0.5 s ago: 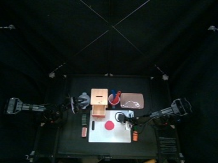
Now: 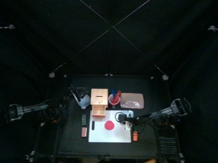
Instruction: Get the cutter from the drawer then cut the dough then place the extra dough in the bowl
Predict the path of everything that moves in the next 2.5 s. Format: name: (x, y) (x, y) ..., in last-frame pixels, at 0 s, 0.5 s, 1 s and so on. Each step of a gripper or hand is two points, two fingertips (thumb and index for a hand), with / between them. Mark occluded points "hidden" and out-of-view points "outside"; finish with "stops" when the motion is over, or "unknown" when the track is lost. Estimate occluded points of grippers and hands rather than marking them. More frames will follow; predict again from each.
human hand: outside (69, 162)/(73, 156) (75, 159)/(79, 152) (72, 158)/(77, 152) (74, 158)/(79, 153) (74, 159)/(80, 153)
robot's left gripper: (84, 89)/(86, 93) (91, 80)/(95, 84) (98, 81)/(99, 83) (100, 86)/(100, 88) stops
robot's right gripper: (122, 123)/(123, 117) (110, 127)/(110, 121) (99, 131)/(99, 130) (96, 125)/(96, 125) (97, 123)/(97, 123) (98, 121)/(98, 121)

